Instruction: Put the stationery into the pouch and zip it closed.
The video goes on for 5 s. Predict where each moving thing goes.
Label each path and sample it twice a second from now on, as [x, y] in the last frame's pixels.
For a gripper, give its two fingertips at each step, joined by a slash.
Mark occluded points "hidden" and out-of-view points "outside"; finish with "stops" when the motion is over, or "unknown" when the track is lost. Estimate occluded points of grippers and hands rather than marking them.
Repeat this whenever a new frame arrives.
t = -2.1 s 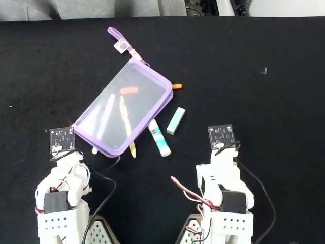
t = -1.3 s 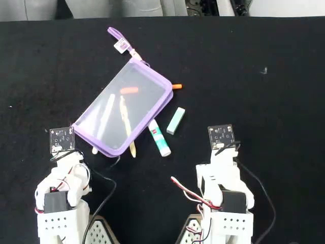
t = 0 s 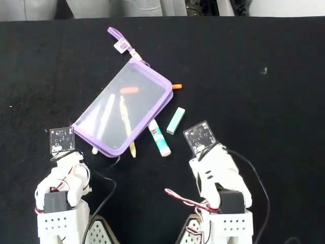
purple mesh zipper pouch: [123, 107] [123, 107] [123, 107] [123, 107] [123, 107] [123, 107] [123, 107] [123, 107] [116, 121] [108, 135] [114, 125]
left gripper: [62, 148]/[72, 149] [63, 148]/[73, 149] [70, 148]/[81, 149] [99, 149]/[110, 152] [89, 136]/[101, 141] [75, 107]/[96, 110] [79, 73]/[108, 71] [115, 44]/[138, 41] [116, 51]/[133, 49] [116, 59]/[128, 58] [123, 50]/[130, 51]
right gripper: [196, 141]/[210, 134] [191, 115]/[208, 105] [188, 117]/[206, 111] [187, 118]/[205, 111] [187, 118]/[204, 111] [186, 117]/[204, 110] [186, 117]/[204, 110] [186, 117]/[204, 110] [187, 117]/[204, 110] [187, 116]/[205, 110] [194, 113]/[212, 108]

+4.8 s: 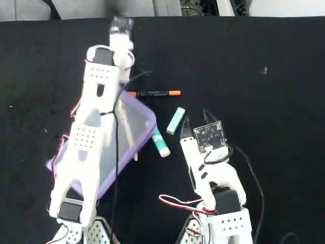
purple mesh zipper pouch: [104, 143] [130, 97] [132, 100] [136, 133] [169, 160] [179, 117] [170, 128] [177, 137] [196, 131] [213, 127] [217, 136]
left gripper: [117, 64]/[125, 63] [133, 30]/[139, 32] [142, 14]/[146, 20] [166, 26]/[169, 34] [219, 59]/[220, 66] [240, 72]/[240, 78] [240, 71]/[239, 78] [236, 68]/[235, 79] [163, 47]/[192, 68] [100, 47]/[151, 76] [135, 125]/[153, 151]
right gripper: [187, 116]/[205, 109] [204, 110]/[224, 105] [250, 104]/[278, 104] [293, 112]/[324, 119] [301, 137]/[324, 152] [309, 111]/[324, 123] [319, 52]/[324, 56] [321, 51]/[324, 53] [314, 28]/[321, 29] [301, 3]/[310, 2] [269, 13]/[277, 12]

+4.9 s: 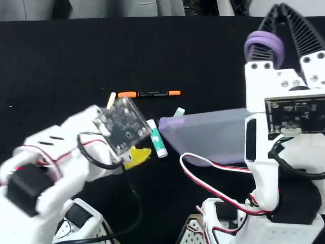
purple mesh zipper pouch: [218, 136] [213, 134] [208, 132] [202, 130] [202, 134] [203, 138] [206, 140] [211, 139] [226, 166] [235, 176] [234, 179]
left gripper: [133, 125]/[151, 150] [140, 127]/[161, 154] [148, 130]/[170, 158] [155, 133]/[180, 162] [161, 129]/[182, 162] [172, 130]/[190, 158] [180, 125]/[193, 150] [185, 123]/[199, 145] [192, 139]/[204, 162] [198, 149]/[208, 174] [194, 168]/[202, 190]
right gripper: [276, 5]/[283, 4] [243, 49]/[250, 47] [210, 94]/[216, 90] [178, 138]/[182, 134] [160, 165]/[163, 160] [148, 191]/[152, 185] [148, 199]/[150, 193] [160, 202]/[162, 196] [175, 204]/[177, 197] [180, 204]/[181, 197] [172, 199]/[174, 190]

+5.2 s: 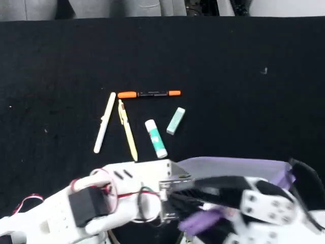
purple mesh zipper pouch: [233, 179] [206, 193] [185, 195] [178, 182] [177, 170] [175, 148] [175, 140] [168, 122] [165, 126] [162, 130] [169, 128]
left gripper: [191, 176]/[199, 196] [162, 164]/[178, 200] [156, 145]/[174, 172] [135, 123]/[156, 141] [112, 119]/[132, 135] [118, 139]/[134, 158] [138, 134]/[156, 153] [145, 125]/[164, 141] [131, 117]/[153, 126] [118, 109]/[141, 111] [133, 111]/[154, 117]
right gripper: [168, 196]/[170, 187] [133, 173]/[138, 163] [138, 120]/[142, 113] [152, 58]/[156, 54] [167, 36]/[172, 33] [176, 9]/[181, 6] [174, 11]/[179, 8] [169, 23]/[173, 20] [172, 36]/[177, 32] [175, 49]/[180, 45] [171, 67]/[176, 63]

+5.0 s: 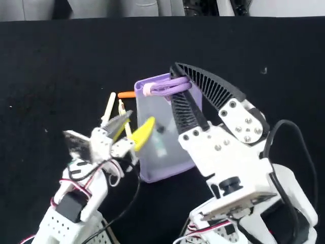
purple mesh zipper pouch: [169, 128] [169, 127] [156, 138] [156, 137] [144, 112] [140, 101] [141, 101] [127, 101] [129, 101] [128, 99] [127, 105]
yellow pen: [128, 130] [128, 131] [128, 130] [126, 130] [120, 125] [118, 123] [118, 123] [118, 123] [118, 123] [118, 123] hidden
green and white glue stick: [156, 139] [156, 139] [156, 139] [156, 139] hidden hidden hidden [134, 117] stops
mint green eraser: [176, 121] hidden hidden hidden [170, 116] stops
left gripper: [133, 111]/[154, 117] [142, 114]/[164, 123] [136, 121]/[162, 133] [136, 117]/[156, 125] [137, 105]/[147, 118] [137, 100]/[144, 113] [138, 100]/[146, 113] [123, 95]/[134, 103] [123, 95]/[135, 103] [119, 94]/[134, 97] [115, 93]/[129, 95]
right gripper: [171, 67]/[176, 63] [170, 74]/[175, 70] [166, 82]/[171, 78] [162, 89]/[167, 85] [203, 46]/[209, 43] [232, 12]/[240, 11] outside outside outside outside outside

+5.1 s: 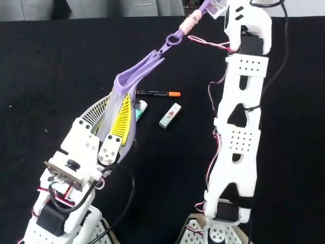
purple mesh zipper pouch: [126, 106] [125, 113] [151, 130] [170, 141] [163, 139] [154, 126] [156, 129] [170, 142] [186, 170] [186, 169] [187, 167]
left gripper: [114, 93]/[128, 94] [107, 94]/[123, 91] [138, 110]/[159, 116] [158, 130]/[180, 145] [131, 121]/[157, 138] [69, 107]/[103, 115] [49, 115]/[76, 112] [57, 126]/[81, 120] [62, 121]/[85, 116] [78, 100]/[103, 96] [89, 87]/[114, 83]
right gripper: outside outside outside [251, 0]/[262, 0] [251, 0]/[262, 0] [251, 0]/[262, 0] [253, 0]/[263, 0] [262, 3]/[270, 2] [267, 14]/[274, 11] [261, 10]/[268, 8] [259, 8]/[266, 6]

